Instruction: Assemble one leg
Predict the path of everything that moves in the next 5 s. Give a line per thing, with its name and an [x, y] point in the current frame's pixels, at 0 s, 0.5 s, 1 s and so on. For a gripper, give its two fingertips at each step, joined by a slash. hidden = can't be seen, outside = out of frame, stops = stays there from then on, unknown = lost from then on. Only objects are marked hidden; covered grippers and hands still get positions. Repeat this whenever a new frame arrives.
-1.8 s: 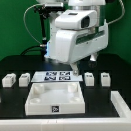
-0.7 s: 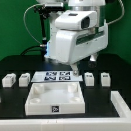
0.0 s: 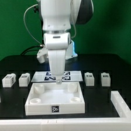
white square tabletop: [55, 97] [55, 98] [55, 98] [54, 99] [71, 103] [88, 106] stops
gripper: [60, 80]/[60, 73] [57, 90]/[58, 82] [58, 86]/[58, 85] [58, 86]/[58, 85] [74, 88]/[74, 87] [87, 93]/[87, 92] [87, 94]/[87, 91] [88, 97]/[86, 88] [87, 93]/[87, 84] [92, 80]/[101, 73] [94, 83]/[110, 79]

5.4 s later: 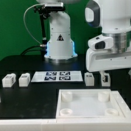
white table leg with tags: [106, 79] [106, 79] [106, 79] [106, 79] [107, 79] [108, 77] [107, 69] [107, 62] [110, 57] [116, 62] [112, 67]
gripper: [108, 81]/[126, 79] [102, 76]/[121, 75] [98, 75]/[116, 74] [100, 77]/[118, 78] [103, 78]/[115, 79] [105, 78]/[113, 79] [100, 67]/[108, 67] [102, 64]/[111, 64] [106, 55]/[116, 54] [108, 58]/[119, 57] [98, 60]/[110, 59]

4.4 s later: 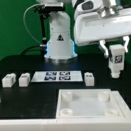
white table leg with tags: [116, 61] [113, 66] [109, 71] [116, 86] [117, 93] [113, 97] [112, 100] [111, 100] stops
gripper: [111, 56]/[121, 55] [100, 59]/[111, 58] [103, 67]/[114, 66] [113, 85]/[125, 83] [109, 88]/[120, 86] [106, 92]/[117, 91] [104, 96]/[117, 94] [99, 97]/[123, 93] [96, 93]/[121, 90] [94, 93]/[119, 88] [100, 96]/[122, 92]

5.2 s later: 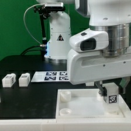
white table leg with tags: [111, 100] [113, 100] [113, 100] [113, 100] [114, 101] [114, 101] [113, 101] [113, 101] [114, 101] stops
gripper: [103, 96]/[119, 93] [105, 94]/[117, 95] [107, 93]/[112, 98] [107, 91]/[117, 100] [106, 94]/[130, 98] [103, 99]/[130, 96] [107, 98]/[119, 99] [110, 97]/[115, 101] [109, 97]/[116, 102] [99, 98]/[125, 98] [98, 100]/[124, 96]

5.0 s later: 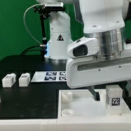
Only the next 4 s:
gripper: [98, 100]/[124, 96] [106, 98]/[118, 99] [112, 97]/[116, 102] [115, 97]/[115, 103] [108, 95]/[124, 104] [102, 96]/[129, 97] [108, 97]/[120, 98] [110, 94]/[116, 99] [115, 95]/[115, 101]

